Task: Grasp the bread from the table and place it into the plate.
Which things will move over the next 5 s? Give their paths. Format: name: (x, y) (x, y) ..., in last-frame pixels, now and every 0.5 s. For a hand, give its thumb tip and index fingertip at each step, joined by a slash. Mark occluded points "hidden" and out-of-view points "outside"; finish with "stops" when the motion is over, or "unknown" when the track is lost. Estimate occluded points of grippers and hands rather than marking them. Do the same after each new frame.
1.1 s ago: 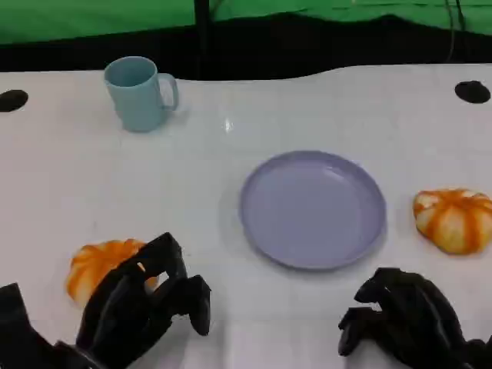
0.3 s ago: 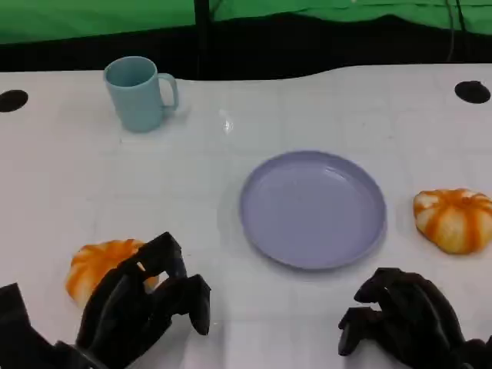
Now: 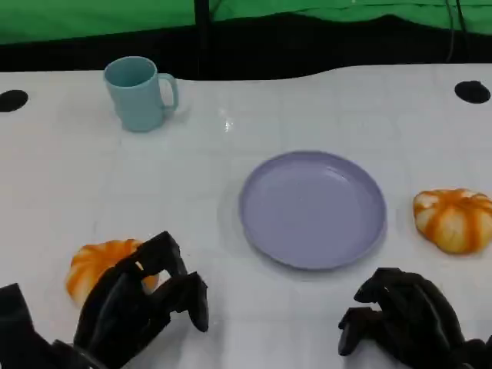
orange-striped bread bun: (112, 276) (112, 276) (112, 276) (112, 276) (112, 276) (110, 276) (124, 259) (138, 242) (158, 219) (205, 176) (258, 164)
left black robot hand: (181, 280)/(202, 330) (187, 287)/(205, 279) (165, 272)/(191, 239) (132, 237)/(165, 217) (128, 246)/(151, 221) (129, 251)/(137, 240) (140, 238)/(141, 229) (151, 225)/(145, 218) (168, 206)/(155, 199) (210, 166)/(197, 154) (262, 154)/(249, 142)

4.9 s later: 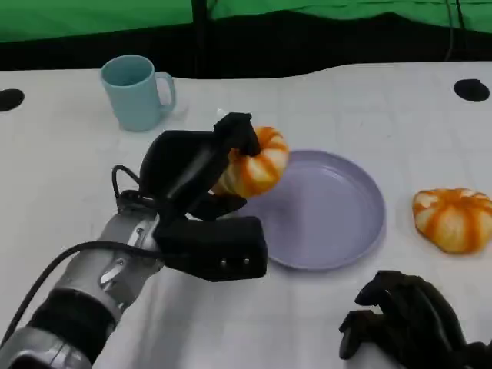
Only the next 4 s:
orange-striped bread bun: (249, 163) (294, 169) (316, 187) (326, 222) (317, 224) stops
left black robot hand: (253, 153)/(240, 141) (297, 157)/(288, 146) (325, 171)/(315, 160) (307, 173)/(328, 162) (289, 177)/(316, 162) (275, 178)/(304, 161) (230, 257)/(257, 229) (208, 268)/(227, 314) (199, 285)/(220, 337)

